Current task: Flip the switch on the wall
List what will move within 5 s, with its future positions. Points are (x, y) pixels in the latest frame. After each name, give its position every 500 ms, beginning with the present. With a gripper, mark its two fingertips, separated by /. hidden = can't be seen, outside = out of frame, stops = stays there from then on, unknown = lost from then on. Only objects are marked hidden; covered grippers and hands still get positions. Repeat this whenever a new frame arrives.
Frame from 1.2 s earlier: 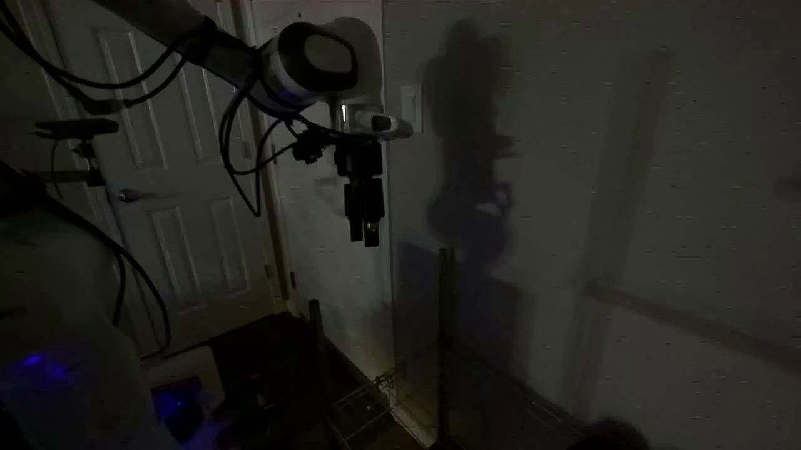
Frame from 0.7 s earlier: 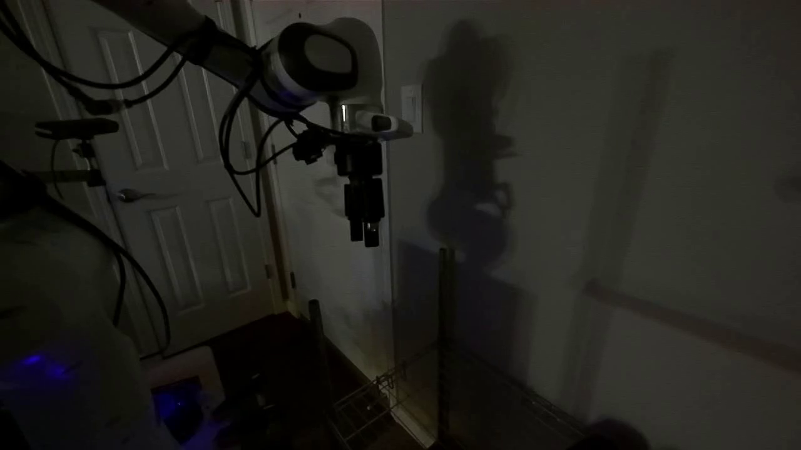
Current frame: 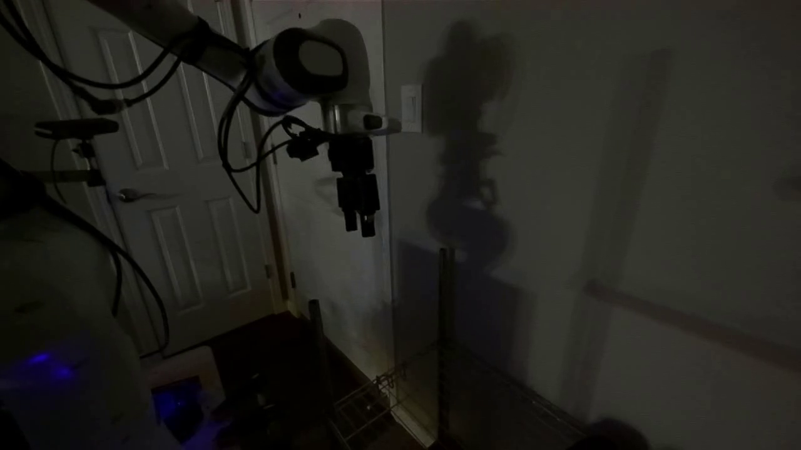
gripper: (368, 237)/(353, 232) (364, 213)/(347, 208) (368, 192)/(349, 188) (373, 169)/(360, 167) (371, 148)/(368, 147) (384, 124)/(383, 124) (388, 116)/(388, 116) (393, 106)/(393, 106) stops

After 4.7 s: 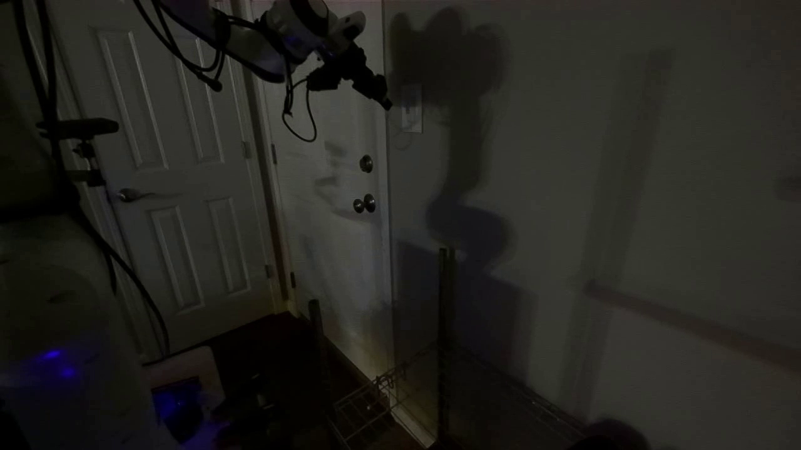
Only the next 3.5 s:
gripper: (390, 107)/(390, 107) (389, 107)/(389, 107) (390, 106)/(390, 106) (399, 105)/(399, 105) (405, 106)/(404, 106) stops

